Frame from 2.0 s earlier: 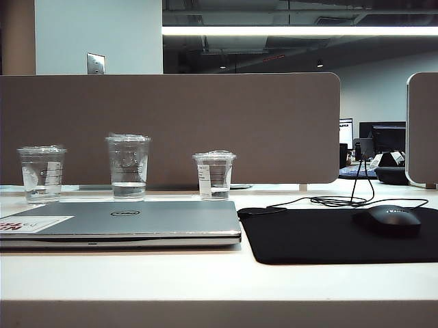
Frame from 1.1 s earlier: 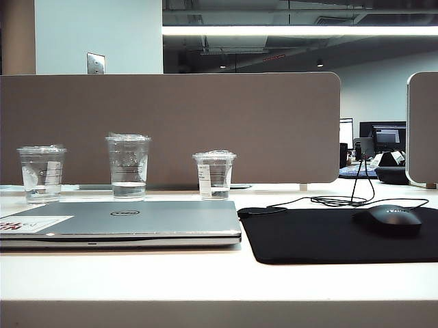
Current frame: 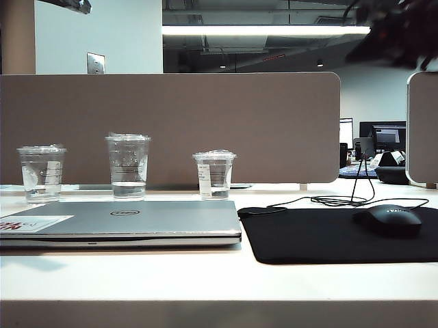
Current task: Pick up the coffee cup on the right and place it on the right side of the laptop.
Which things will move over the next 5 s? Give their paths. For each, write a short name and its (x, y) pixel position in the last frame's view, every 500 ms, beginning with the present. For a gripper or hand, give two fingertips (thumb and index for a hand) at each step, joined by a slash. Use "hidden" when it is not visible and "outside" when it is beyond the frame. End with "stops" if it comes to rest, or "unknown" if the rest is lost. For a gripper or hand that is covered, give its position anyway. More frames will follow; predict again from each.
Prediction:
small clear lidded plastic cup with label: (215, 176) (215, 176) (215, 176) (215, 176) (215, 176) (215, 176) (213, 175) (209, 175) (206, 175) (205, 175) (214, 164)
human hand: outside outside outside outside outside outside (376, 42)/(435, 31) (346, 40)/(398, 44) (319, 48)/(374, 39) (309, 40)/(380, 24) (325, 24)/(376, 10)
robot's left gripper: (67, 0)/(67, 0) (74, 12)/(74, 12) (74, 12)/(74, 12) (75, 9)/(75, 9) (77, 7)/(77, 7) (79, 13)/(79, 13) stops
robot's right gripper: (350, 57)/(350, 57) (315, 109)/(315, 109) (260, 136)/(287, 145) (244, 156)/(267, 160) (230, 165)/(249, 169) (222, 171)/(241, 173) (211, 177)/(232, 177) (196, 180)/(219, 177) (190, 186)/(215, 181) (190, 185)/(214, 182) (197, 183)/(212, 181)

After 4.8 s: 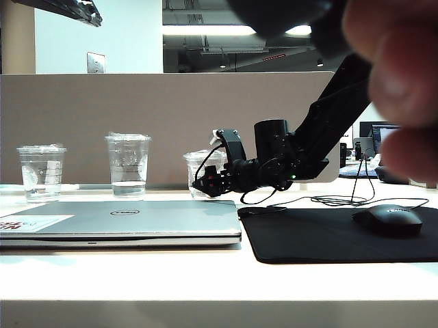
small clear lidded plastic cup with label: (205, 174) (230, 148) (254, 121) (268, 100) (277, 85) (288, 98) (298, 133) (292, 165) (282, 185) stops
robot's right gripper: (196, 184)/(210, 182) (219, 150)/(232, 152) (241, 119)/(253, 122) (256, 109)/(268, 114) (265, 94)/(278, 96) (275, 111)/(290, 112) (285, 149)/(302, 149) (273, 177)/(290, 177) (268, 195)/(288, 194) (263, 194)/(293, 193) (270, 181)/(301, 186)

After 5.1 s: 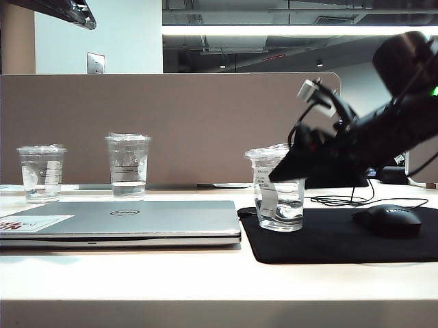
robot's left gripper: (72, 17)/(72, 17) (72, 17)/(72, 17) (72, 17)/(72, 17) (72, 17)/(72, 17) (72, 17)/(72, 17) (72, 17)/(72, 17) (72, 17)/(72, 17) (72, 17)/(72, 17) outside outside outside
robot's right gripper: (274, 177)/(305, 184) (335, 125)/(365, 130) (413, 9)/(413, 9) outside outside outside outside outside stops

